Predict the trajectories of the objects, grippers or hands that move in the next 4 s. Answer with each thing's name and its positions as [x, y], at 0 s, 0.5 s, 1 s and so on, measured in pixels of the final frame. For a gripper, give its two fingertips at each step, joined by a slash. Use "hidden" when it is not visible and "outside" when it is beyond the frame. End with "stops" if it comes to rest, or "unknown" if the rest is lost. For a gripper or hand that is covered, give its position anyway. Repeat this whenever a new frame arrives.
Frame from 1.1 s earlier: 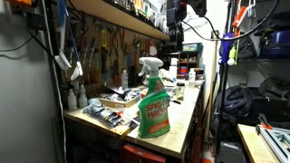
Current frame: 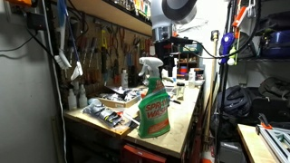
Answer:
small orange object: [145, 96] [145, 96] [145, 96] [145, 96] [145, 96] [145, 95] [146, 90] [156, 89] [165, 89]
gripper: [170, 77]/[161, 81] [164, 91]/[153, 92] [160, 92]/[150, 94] [159, 94]/[151, 98] [156, 96]/[149, 101] [155, 100]/[149, 103] [156, 88]/[149, 90] [164, 79]/[157, 82] [167, 87]/[159, 90]

